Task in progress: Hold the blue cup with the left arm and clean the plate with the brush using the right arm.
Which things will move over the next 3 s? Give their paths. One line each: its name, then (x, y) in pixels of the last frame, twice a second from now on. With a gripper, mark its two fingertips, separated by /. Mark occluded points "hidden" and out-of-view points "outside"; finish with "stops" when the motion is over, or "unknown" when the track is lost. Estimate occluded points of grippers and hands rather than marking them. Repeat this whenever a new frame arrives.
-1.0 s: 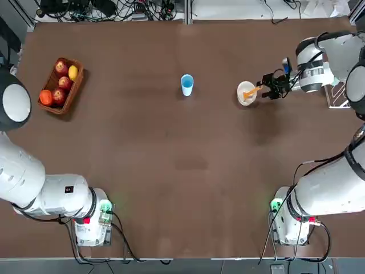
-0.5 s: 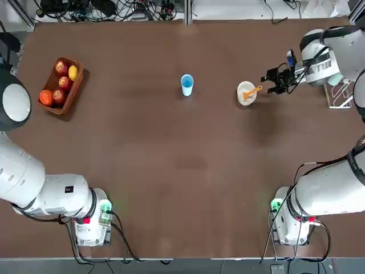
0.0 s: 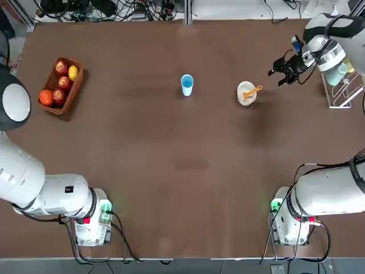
right gripper: (269, 74)/(279, 84) (276, 68)/(288, 77) (287, 49)/(303, 57) (299, 31)/(318, 38) (309, 15)/(329, 19) (313, 10)/(335, 13) (316, 10)/(339, 12)

